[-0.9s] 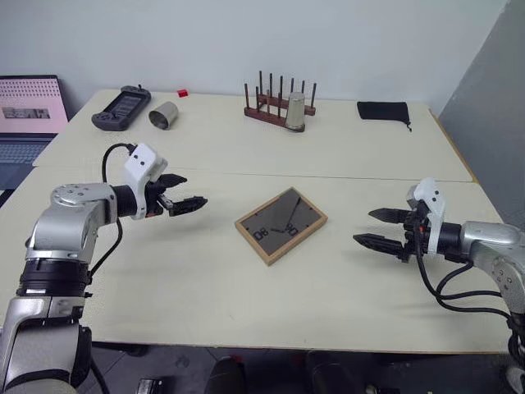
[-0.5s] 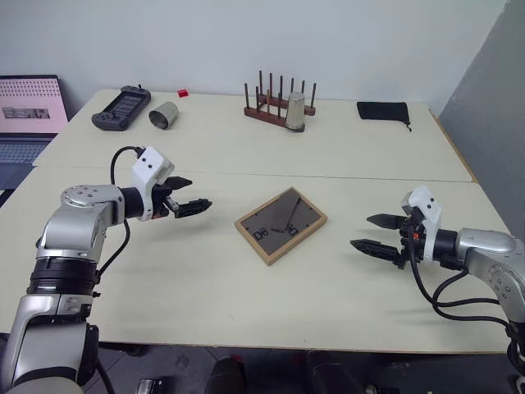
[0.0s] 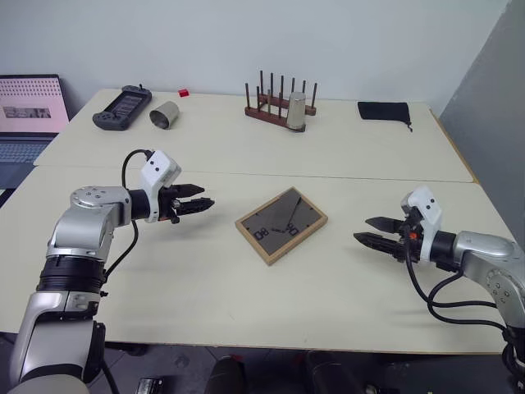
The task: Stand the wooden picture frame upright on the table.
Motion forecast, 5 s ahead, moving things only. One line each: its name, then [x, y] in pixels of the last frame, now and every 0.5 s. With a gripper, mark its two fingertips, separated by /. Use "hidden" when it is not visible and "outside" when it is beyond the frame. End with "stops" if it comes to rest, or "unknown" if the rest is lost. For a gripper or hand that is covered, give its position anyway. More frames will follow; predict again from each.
wooden picture frame: [281, 225] [281, 225] [281, 226] [281, 232] [282, 232] [284, 232] [282, 233] [267, 236] [264, 235] [254, 216] [257, 209]
left gripper: [205, 190]/[215, 202] [226, 205]/[227, 208] [243, 222]/[244, 224] [246, 246]/[246, 248] [240, 244]/[243, 244] [235, 242]/[239, 240] [246, 244]/[252, 243] [261, 245]/[267, 243] [260, 247]/[266, 245] [249, 231]/[254, 229] [249, 225]/[254, 223]
right gripper: [365, 221]/[354, 235] [343, 236]/[342, 239] [323, 227]/[322, 229] [313, 217]/[312, 219] [315, 218]/[314, 221] [317, 220]/[316, 222] [310, 223]/[310, 226] [293, 225]/[293, 227] [293, 223]/[293, 225] [313, 209]/[308, 216] [275, 187]/[263, 211]

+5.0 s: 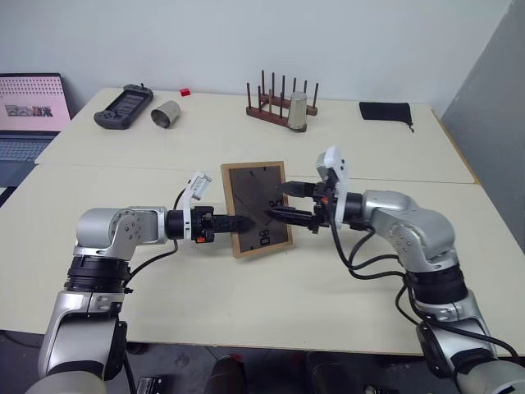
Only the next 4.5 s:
wooden picture frame: [257, 209] [258, 211] [263, 216] [274, 222] [275, 224] [277, 229] [282, 230] [290, 197] [283, 187] [283, 182]
left gripper: [249, 225]/[254, 223] [249, 226]/[255, 224] [255, 232]/[260, 231] [262, 237]/[268, 235] [265, 243]/[271, 242] [266, 247]/[272, 246] [263, 247]/[270, 245] [226, 208]/[245, 216] [213, 197]/[239, 214] [216, 196]/[243, 215]
right gripper: [275, 187]/[263, 211] [258, 186]/[245, 217] [288, 197]/[279, 229] [324, 182]/[320, 220] [299, 182]/[302, 214] [288, 197]/[292, 211] [290, 204]/[293, 211] [298, 191]/[296, 202] [292, 196]/[288, 205] [292, 195]/[288, 203]

